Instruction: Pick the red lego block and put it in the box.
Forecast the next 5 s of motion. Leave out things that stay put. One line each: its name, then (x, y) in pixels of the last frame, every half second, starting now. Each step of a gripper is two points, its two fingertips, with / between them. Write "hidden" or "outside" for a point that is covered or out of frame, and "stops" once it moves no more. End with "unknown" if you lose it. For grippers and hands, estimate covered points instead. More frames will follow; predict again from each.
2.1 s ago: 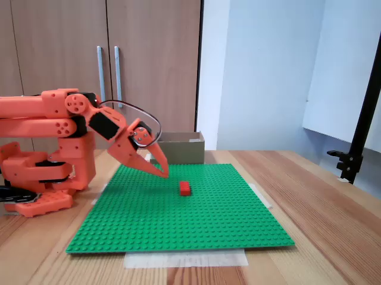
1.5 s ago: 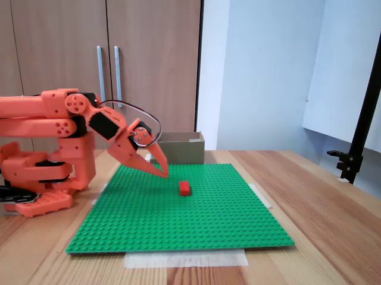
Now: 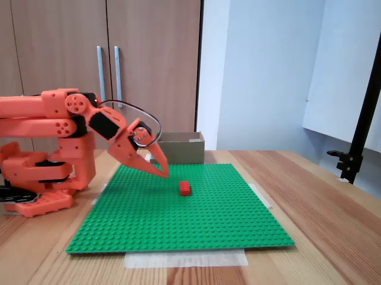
gripper: (160, 196)/(160, 196) (160, 196)/(160, 196) (160, 196)/(160, 196) (160, 196)/(160, 196) (161, 189)/(161, 189) (173, 167)/(173, 167) (182, 157)/(182, 156) (181, 165)/(182, 165) (176, 176)/(200, 177) (173, 184)/(199, 186) (175, 189)/(201, 190)

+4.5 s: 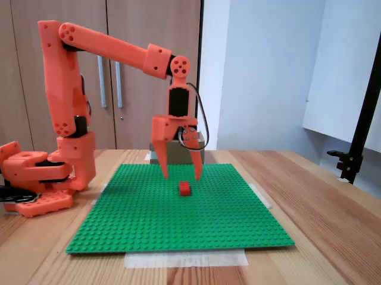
red lego block: (185, 188) (185, 188) (185, 188) (185, 188) (185, 188) (183, 188) (183, 188) (185, 185) (187, 181) (192, 167) (194, 142)
gripper: (173, 184)/(199, 186) (175, 189)/(201, 190) (178, 191)/(200, 191) (176, 195)/(195, 195) (178, 197)/(195, 196) (179, 198)/(191, 197) (182, 198)/(191, 197) (181, 198)/(190, 197) (184, 191)/(193, 191) (191, 176)/(200, 176) (201, 143)/(209, 141)

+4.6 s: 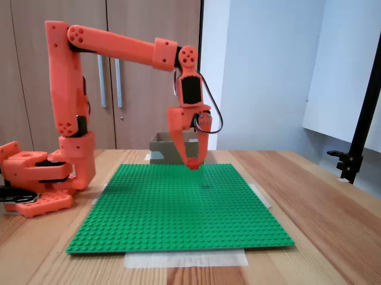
red lego block: (193, 163) (194, 137) (189, 120) (181, 122) (181, 130) (181, 134) (181, 135) hidden hidden hidden hidden
gripper: (194, 171)/(202, 170) (201, 138)/(208, 136) (190, 123)/(195, 120) (181, 126)/(186, 124) (183, 134)/(188, 132) (180, 141)/(184, 140) (182, 139)/(186, 137) (182, 139)/(187, 137) (181, 139)/(188, 136) (182, 131)/(185, 129) (177, 124)/(177, 124)

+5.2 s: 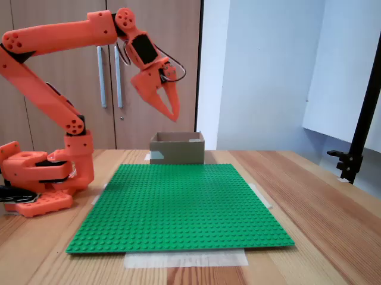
gripper: (181, 122)/(181, 122) (182, 129)/(182, 129) (178, 144)/(178, 144) (171, 162)/(171, 162) (166, 179)/(166, 179) (160, 195)/(160, 194) (158, 199)/(158, 199) stops

